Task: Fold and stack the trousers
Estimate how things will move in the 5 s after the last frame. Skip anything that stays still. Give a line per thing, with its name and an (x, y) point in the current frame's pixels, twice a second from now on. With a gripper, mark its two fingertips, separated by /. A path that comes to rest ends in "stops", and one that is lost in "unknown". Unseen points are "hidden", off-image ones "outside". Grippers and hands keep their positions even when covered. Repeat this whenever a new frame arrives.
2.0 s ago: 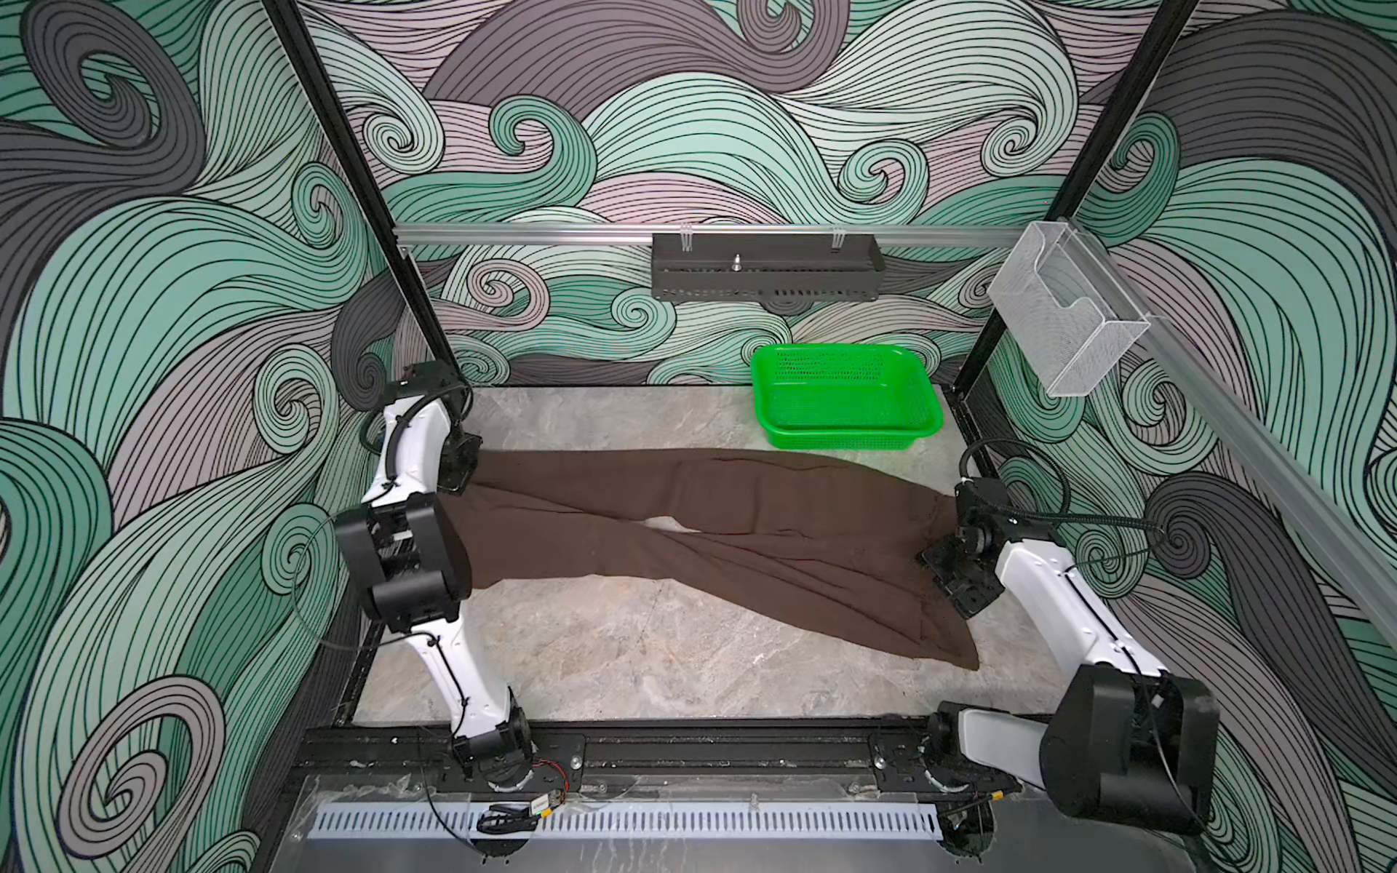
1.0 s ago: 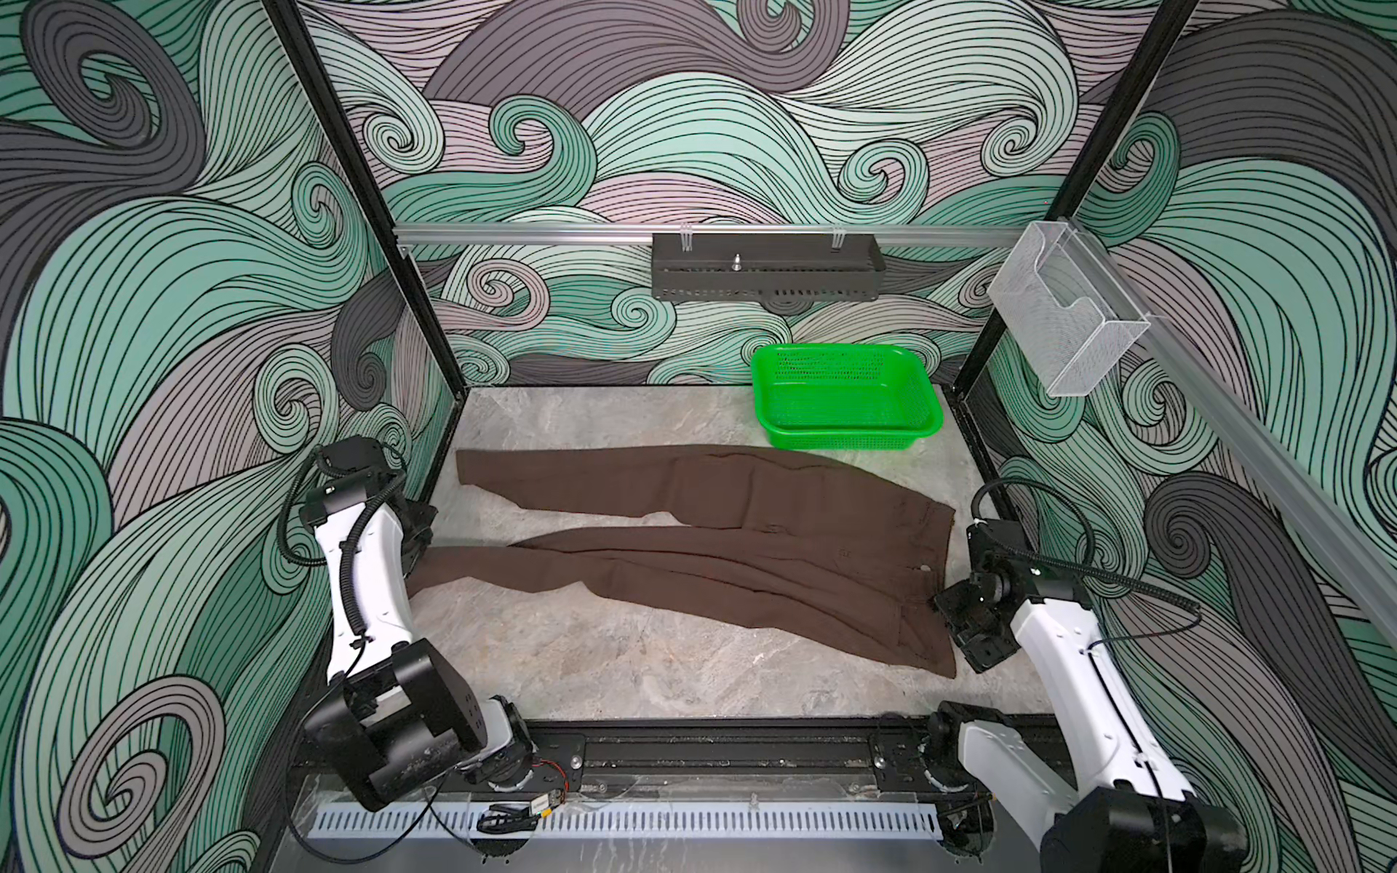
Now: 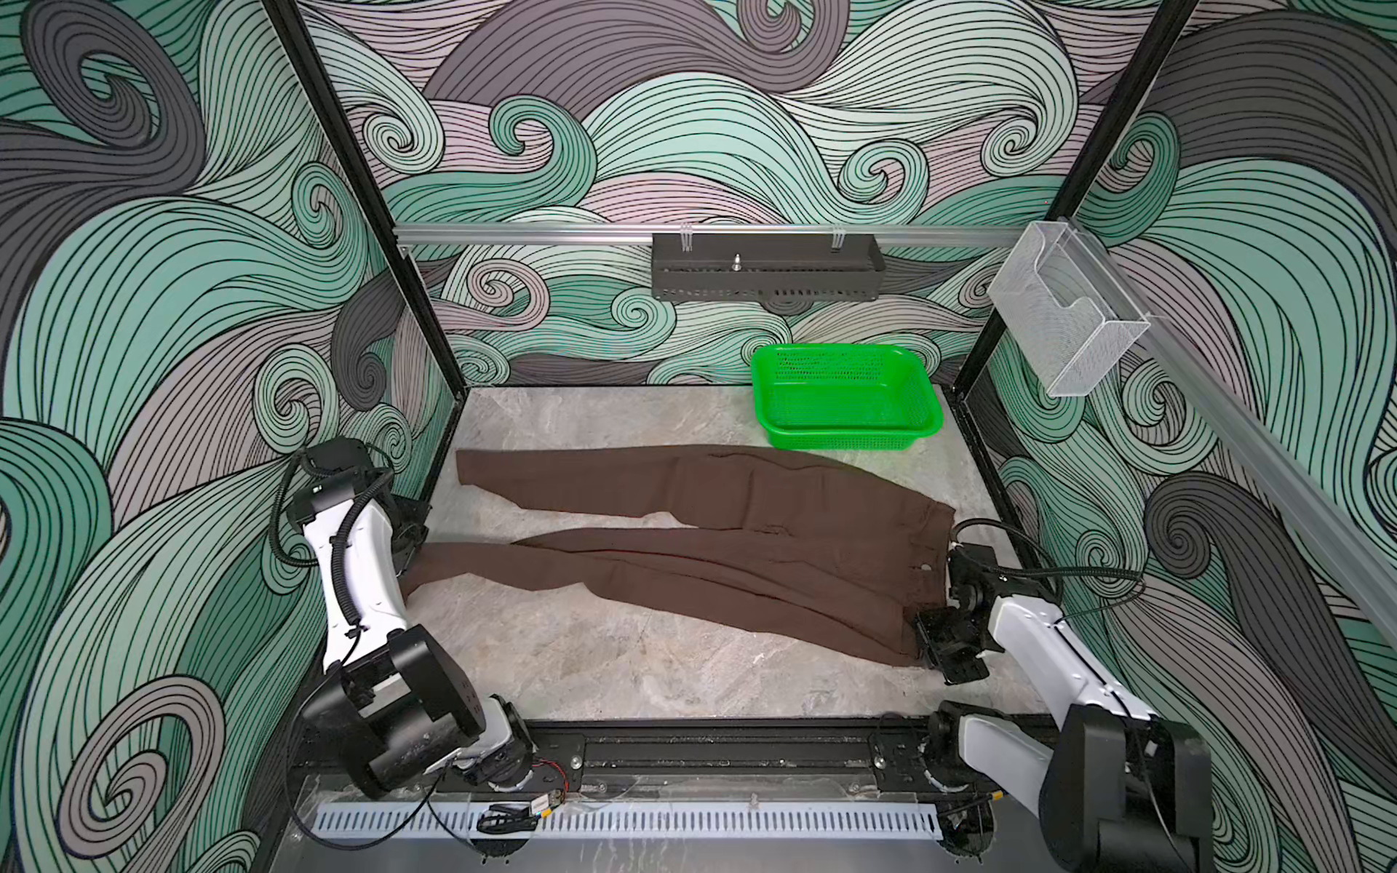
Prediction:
brown trousers: (740, 543) (742, 539) (698, 506) (747, 561) (737, 577) (723, 592) stops
left gripper: (419, 548)/(406, 570) (397, 563)/(395, 572) (395, 506)/(393, 515) (423, 585)/(421, 596) (420, 588)/(415, 607) (429, 577)/(418, 608) (467, 550)/(452, 579) (492, 502)/(475, 527) (511, 461)/(491, 482) stops
right gripper: (915, 626)/(932, 661) (963, 613)/(965, 631) (980, 559)/(982, 572) (991, 631)/(993, 644) (991, 643)/(995, 662) (973, 614)/(984, 651) (938, 560)/(957, 609) (920, 532)/(943, 578) (905, 507)/(931, 551) (898, 501)/(925, 547) (894, 498)/(921, 546)

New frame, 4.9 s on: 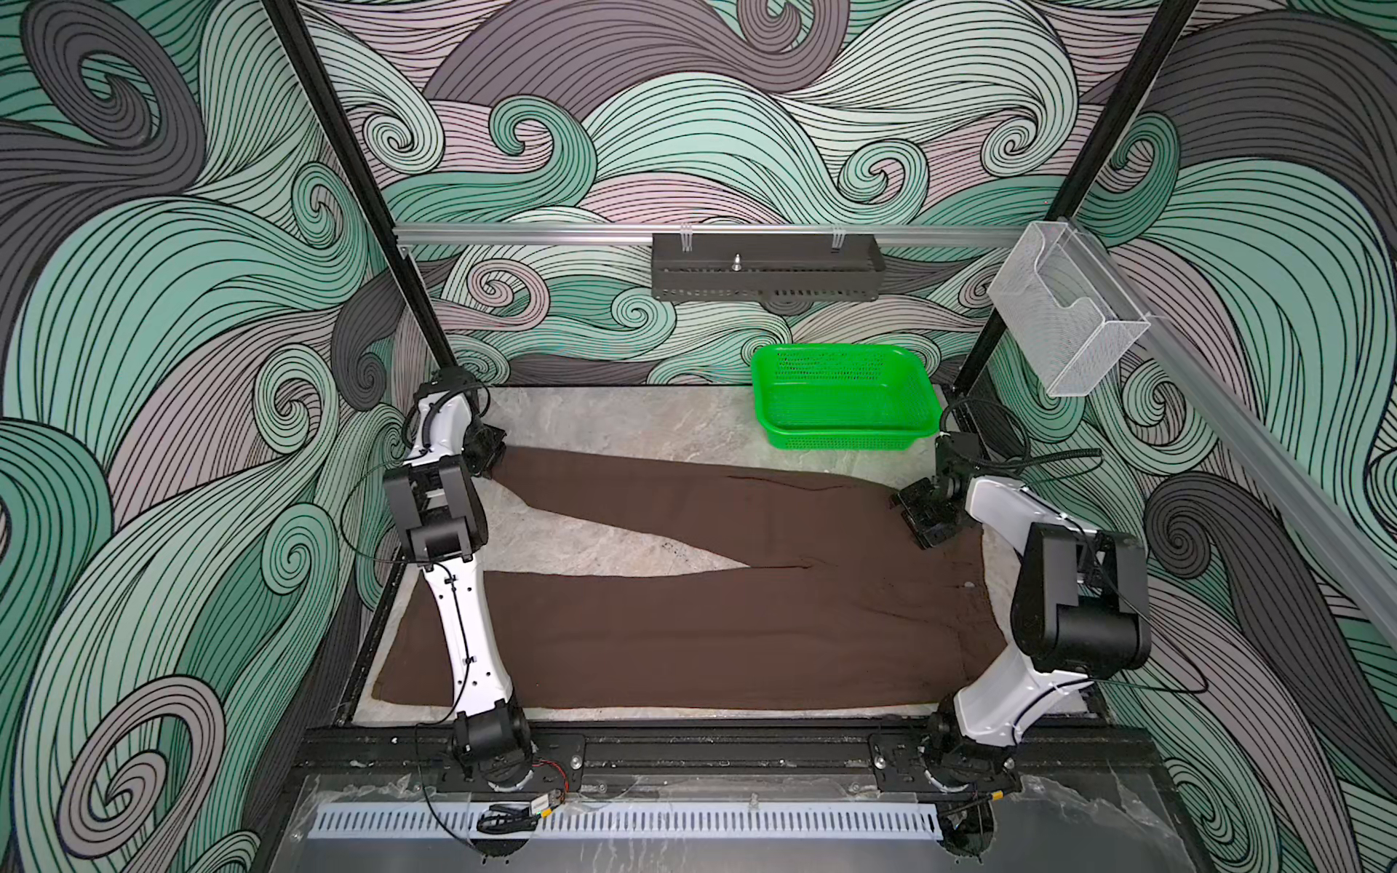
left gripper: (502, 454)/(487, 474) (504, 454)/(487, 476) (509, 452)/(496, 474) (502, 439)/(491, 452) (510, 421)/(501, 431) (522, 411)/(508, 424) (518, 425)/(503, 442) (520, 447)/(502, 468) (523, 468)/(502, 495) (528, 471)/(508, 497) (539, 458)/(522, 478)

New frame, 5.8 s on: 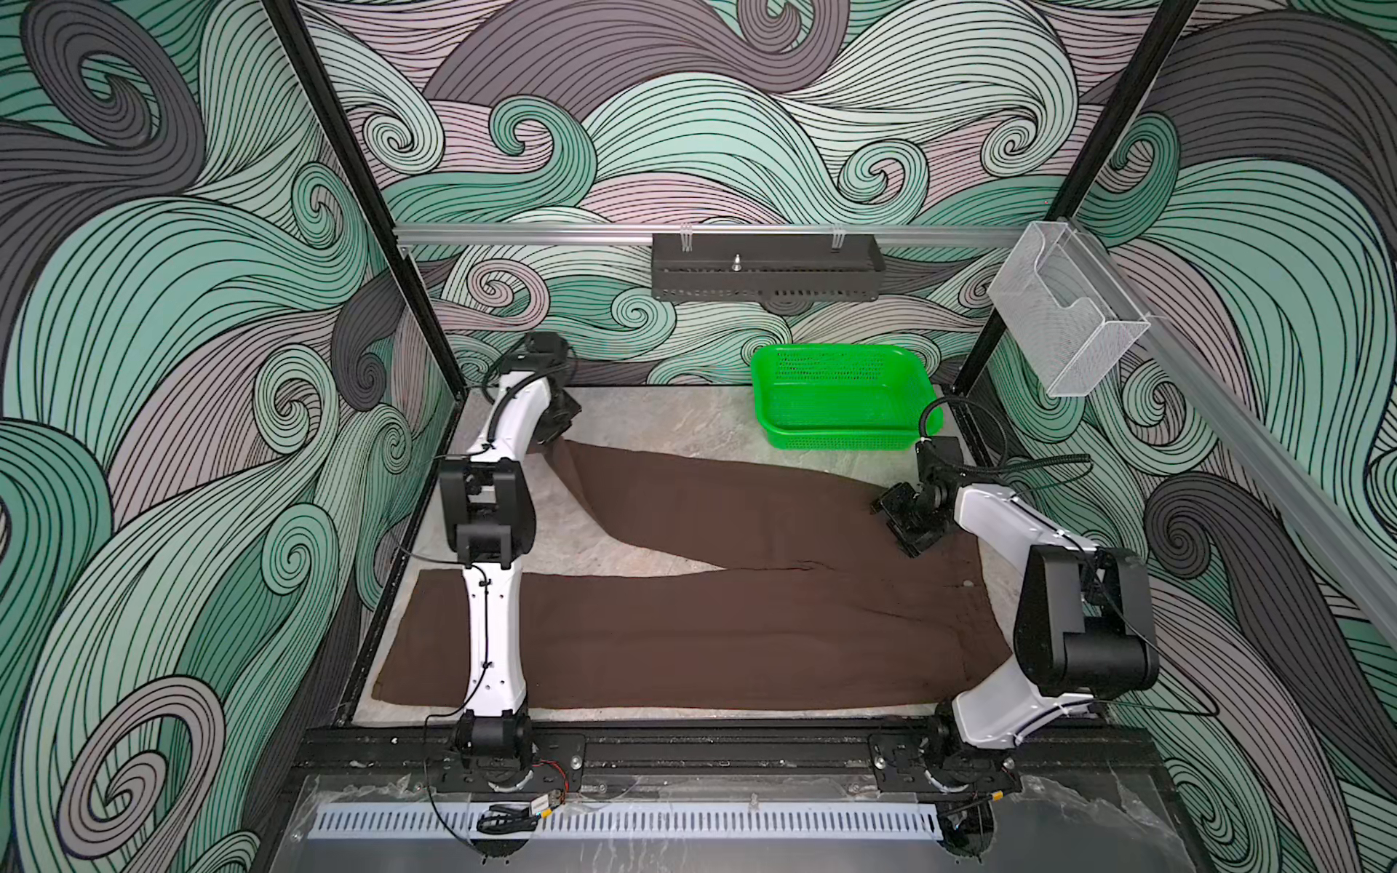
left gripper: (557, 439)/(546, 447) (584, 440)/(562, 451) (572, 474)/(543, 502) (566, 471)/(540, 503) (562, 451)/(541, 481) (561, 431)/(543, 460) (559, 427)/(542, 454) (545, 423)/(530, 449) (498, 440)/(485, 461) (466, 455)/(452, 473) (483, 441)/(466, 461)
right gripper: (877, 504)/(910, 552) (876, 504)/(910, 552) (877, 504)/(910, 552) (875, 504)/(909, 552) (872, 506)/(906, 552) (871, 506)/(906, 552) (871, 506)/(906, 552) (871, 505)/(906, 551) (881, 511)/(916, 558) (896, 512)/(930, 559) (924, 484)/(952, 529)

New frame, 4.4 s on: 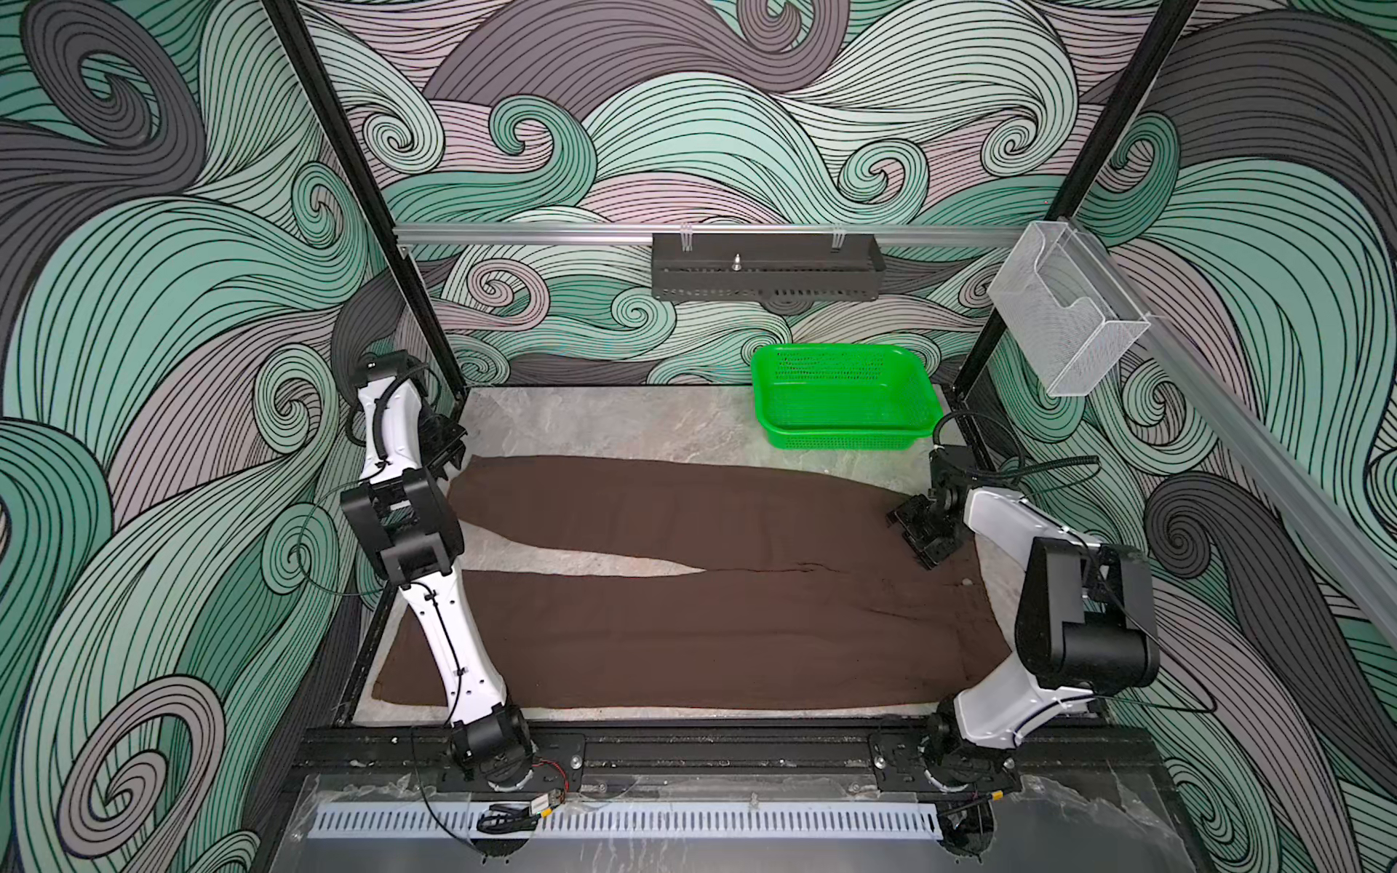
left gripper: (463, 458)/(450, 476) (480, 444)/(463, 464) (493, 432)/(474, 454) (492, 430)/(473, 452) (489, 418)/(471, 442) (487, 412)/(469, 436) (487, 412)/(470, 436) (493, 408)/(478, 436) (504, 428)/(485, 454) (509, 439)/(489, 458) (521, 442)/(503, 461)
right gripper: (891, 517)/(926, 565) (918, 489)/(947, 535) (939, 470)/(963, 512) (931, 475)/(958, 514) (937, 454)/(961, 491) (950, 441)/(974, 480) (944, 457)/(969, 491) (950, 463)/(967, 493) (958, 476)/(974, 504) (965, 491)/(982, 522) (969, 494)/(985, 525)

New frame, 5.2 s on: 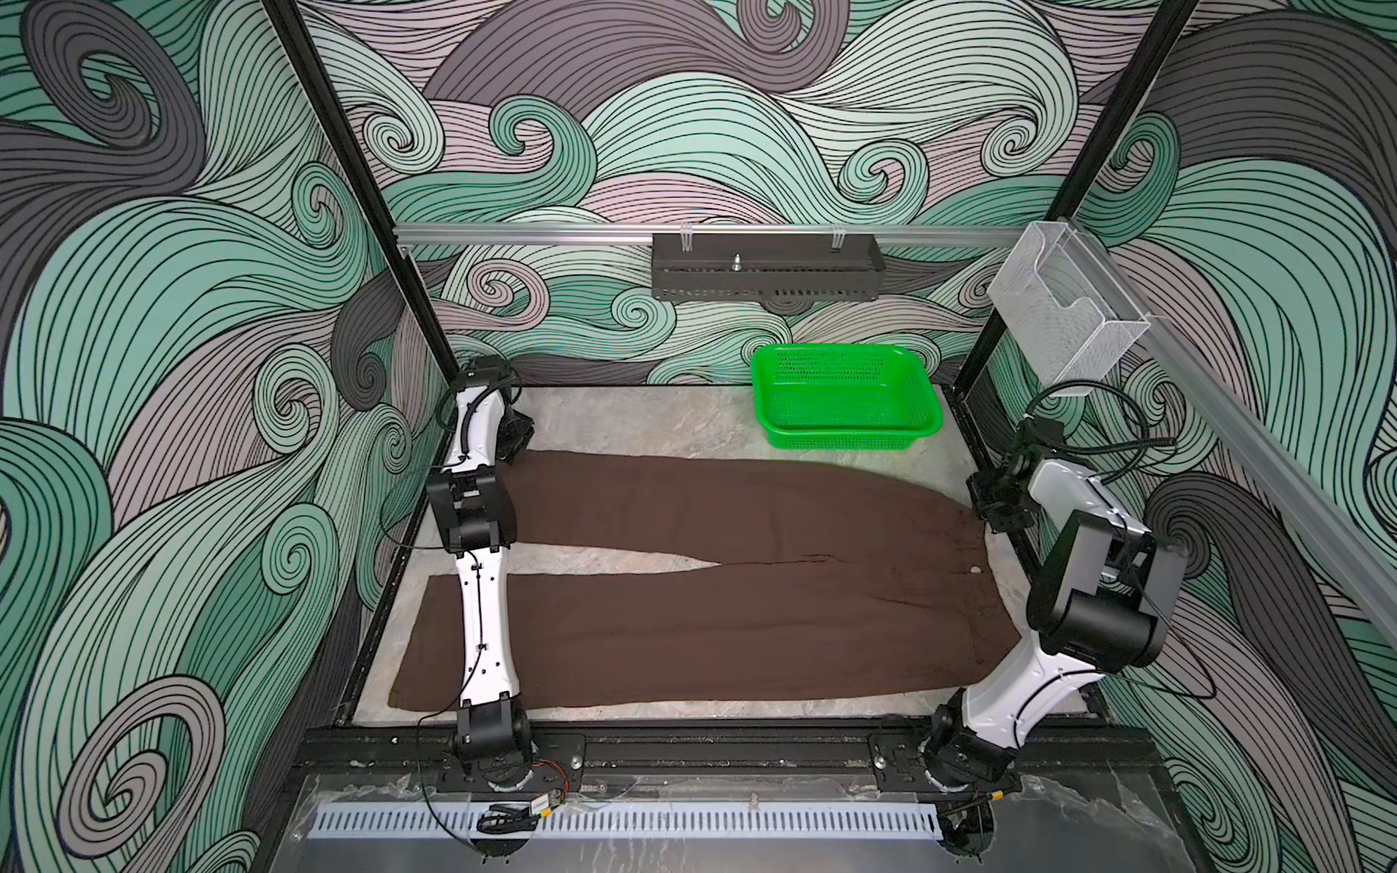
left gripper: (526, 443)/(509, 463) (537, 441)/(520, 463) (511, 443)/(493, 463) (520, 436)/(502, 458) (524, 441)/(509, 463) (513, 445)/(493, 465) (518, 448)/(497, 469) (523, 452)/(504, 473) (526, 458)/(513, 478) (499, 430)/(486, 448) (469, 428)/(458, 445)

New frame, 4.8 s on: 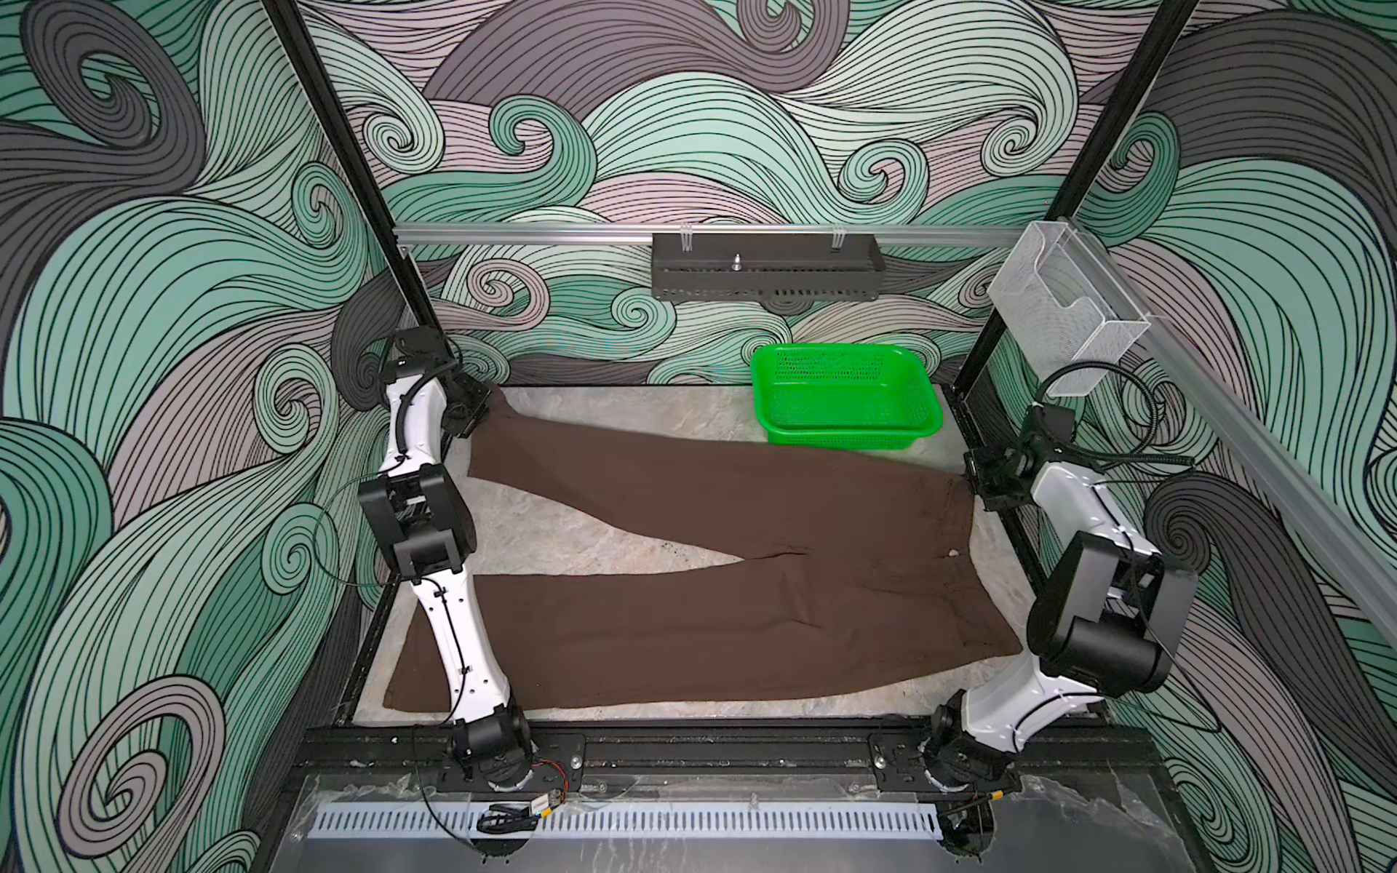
brown trousers: (712, 572) (716, 576) (702, 569) (683, 587) (697, 577) (713, 562) (701, 588) (693, 609) stops
left gripper: (482, 412)/(469, 430) (465, 429)/(454, 445) (438, 444)/(430, 458) (430, 497)/(423, 510) (430, 481)/(421, 494) (429, 463)/(420, 476) (441, 528)/(434, 543) (451, 583)/(445, 603) (446, 590)/(438, 631) (472, 588)/(461, 632) (523, 593)/(508, 633)
right gripper: (967, 474)/(976, 489) (991, 482)/(997, 497) (1008, 495)/(1012, 509) (1006, 533)/(1010, 546) (1001, 501)/(1005, 514) (1003, 471)/(1007, 485) (1005, 525)/(1008, 539) (1008, 570)/(1009, 586) (1014, 573)/(1017, 599) (967, 566)/(981, 605) (894, 567)/(917, 612)

